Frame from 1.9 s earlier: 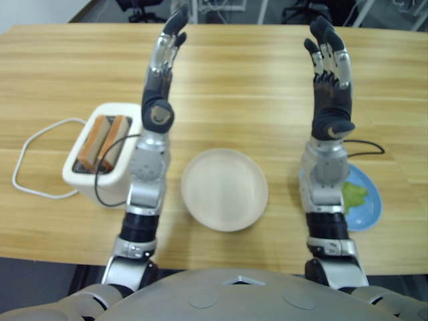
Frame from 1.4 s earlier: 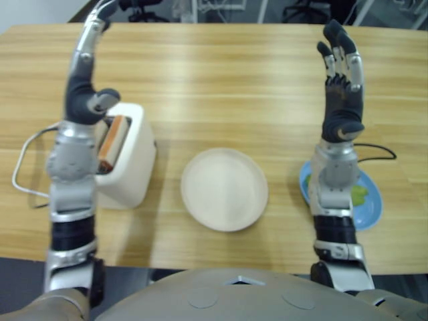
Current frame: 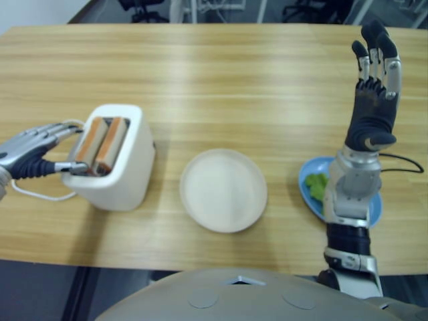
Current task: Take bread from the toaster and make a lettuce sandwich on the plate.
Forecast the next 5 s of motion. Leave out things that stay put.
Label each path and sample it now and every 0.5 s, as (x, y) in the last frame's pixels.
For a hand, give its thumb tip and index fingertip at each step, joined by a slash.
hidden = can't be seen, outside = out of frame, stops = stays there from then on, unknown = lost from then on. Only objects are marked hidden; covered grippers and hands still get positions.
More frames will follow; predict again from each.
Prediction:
bread slice: (96, 150) (97, 145) (98, 140) (93, 130) (83, 104) (98, 94) (148, 124) (198, 155) (218, 173) (218, 182) (218, 188)
left robot hand: (87, 167)/(82, 130) (88, 160)/(85, 126) (90, 153)/(87, 122) (85, 134)/(79, 109) (72, 95)/(56, 74) (88, 84)/(72, 59) (142, 117)/(136, 96) (196, 151)/(199, 132) (219, 156)/(223, 127) (219, 144)/(221, 93) (161, 108)/(147, 0)
right robot hand: (395, 139)/(381, 34) (399, 142)/(386, 36) (403, 146)/(390, 38) (404, 148)/(392, 40) (401, 147)/(389, 40) (400, 144)/(388, 40) (398, 140)/(388, 37) (395, 135)/(388, 34) (393, 135)/(387, 34) (389, 137)/(385, 35) (381, 127)/(387, 47)

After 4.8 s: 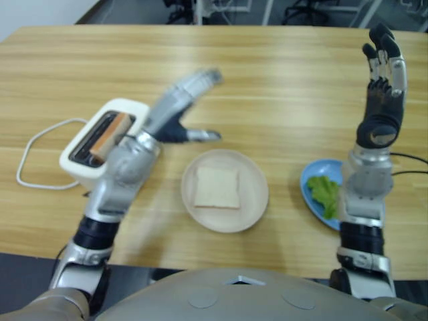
green lettuce leaf: (338, 198) (338, 198) (338, 198) (338, 198) (338, 197) (334, 198) (345, 200) (354, 213) (366, 217) (367, 216) (363, 213)
blue plate: (343, 197) (343, 197) (343, 197) (343, 197) (343, 197) (341, 197) (348, 200) (357, 210) (363, 210) stops
left robot hand: (220, 136)/(219, 74) (13, 134)/(3, 0) (1, 138)/(0, 0) (1, 140)/(0, 0) (0, 142)/(0, 0) (0, 147)/(0, 0) (16, 64)/(0, 0) (40, 28)/(0, 0) (49, 25)/(0, 0) (51, 29)/(0, 0) (3, 122)/(0, 0)
right robot hand: (387, 138)/(385, 36) (372, 143)/(383, 91) (342, 185)/(341, 151) (343, 201)/(337, 165) (344, 217)/(333, 179) (340, 223)/(326, 186) (334, 193)/(326, 185) (330, 196)/(320, 185) (340, 194)/(331, 181) (347, 193)/(345, 155) (372, 231)/(364, 195)

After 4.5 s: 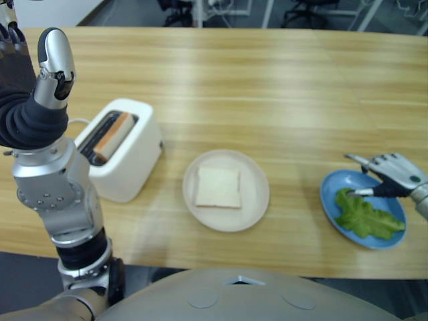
green lettuce leaf: (367, 216) (363, 213) (360, 212) (350, 205) (348, 203) (345, 201) (342, 199) (329, 169) (290, 153) (247, 151) (224, 152)
left robot hand: (51, 29)/(0, 0) (3, 122)/(0, 0) (0, 141)/(0, 0) (0, 140)/(0, 0) (0, 137)/(0, 0) (0, 134)/(0, 0) (0, 130)/(0, 0) (0, 130)/(0, 0) (6, 121)/(1, 0) (23, 114)/(11, 0) (38, 111)/(27, 0)
right robot hand: (347, 193)/(345, 155) (372, 231)/(364, 195) (364, 231)/(360, 195) (349, 223)/(343, 187) (346, 213)/(340, 185) (344, 203)/(336, 183) (341, 193)/(332, 181) (338, 168)/(330, 154) (302, 153)/(294, 136) (256, 149)/(248, 133) (234, 148)/(226, 135)

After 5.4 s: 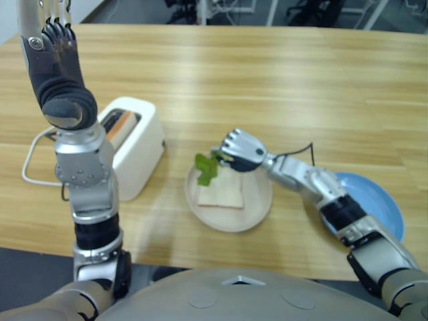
white toaster: (115, 149) (115, 149) (115, 149) (115, 149) (115, 149) (115, 149) (115, 149) (115, 149) (116, 149) (118, 148) (127, 148)
bread slice: (117, 143) (117, 143) (117, 143) (117, 143) (117, 143) (117, 143) (117, 143) (117, 143) (117, 142) (118, 139) (126, 137)
green lettuce leaf: (211, 167) (227, 197) (230, 202) (232, 205) (231, 202) (244, 203) (247, 204) stops
left robot hand: (44, 108)/(35, 0) (46, 107)/(37, 0) (48, 106)/(40, 0) (49, 105)/(41, 0) (49, 105)/(41, 0) (53, 108)/(45, 0) (61, 109)/(51, 15) (71, 109)/(59, 35) (112, 140)/(104, 100) (120, 149)/(105, 117) (127, 144)/(117, 115)
right robot hand: (219, 160)/(211, 149) (231, 188)/(223, 179) (231, 194)/(218, 170) (231, 200)/(215, 164) (233, 195)/(218, 154) (235, 170)/(228, 128) (281, 146)/(282, 86) (337, 121)/(347, 39) (427, 152)/(427, 20) (425, 163)/(426, 25) (409, 166)/(413, 34)

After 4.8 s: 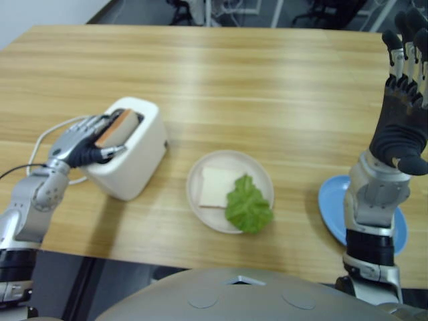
white toaster: (120, 148) (131, 148) stops
bread slice: (120, 138) (128, 135) (142, 135) (178, 142) (213, 150) (235, 164) (236, 178) (237, 187) (235, 188) stops
green lettuce leaf: (249, 206) (249, 206) (249, 206) (249, 206) (249, 206) (249, 206) (249, 207) (250, 211) (253, 214) stops
left robot hand: (126, 148)/(110, 118) (127, 139)/(122, 113) (139, 139)/(140, 116) (173, 150)/(178, 129) (207, 160)/(216, 142) (225, 175)/(239, 162) (227, 195)/(240, 186) (229, 207)/(241, 195) (225, 219)/(244, 180) (203, 171)/(225, 103) (191, 204)/(208, 163)
right robot hand: (420, 168)/(423, 32) (398, 162)/(405, 36) (389, 155)/(399, 37) (386, 151)/(395, 35) (382, 147)/(392, 34) (378, 144)/(383, 33) (378, 144)/(379, 36) (385, 146)/(382, 37) (383, 143)/(378, 36) (380, 140)/(370, 39) (346, 184)/(336, 124)

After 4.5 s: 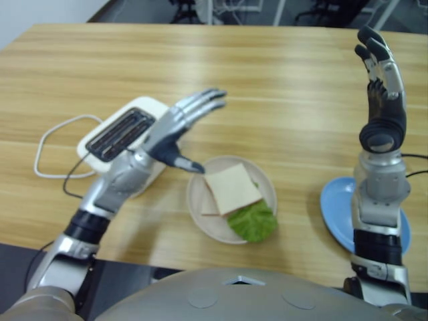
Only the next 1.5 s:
bread slice: (223, 196) (223, 196) (223, 196) (221, 182)
bread slice: (233, 189) (233, 189) (233, 189) (232, 178)
green lettuce leaf: (252, 215) (252, 215) (252, 215) (246, 201)
beige plate: (232, 200) (232, 200) (232, 200) (232, 188)
left robot hand: (203, 171)/(225, 103) (191, 204)/(208, 163) (178, 237)/(190, 223) (188, 231)/(196, 227)
right robot hand: (380, 140)/(370, 39) (346, 184)/(336, 124) (311, 227)/(301, 208) (277, 236)/(268, 232)

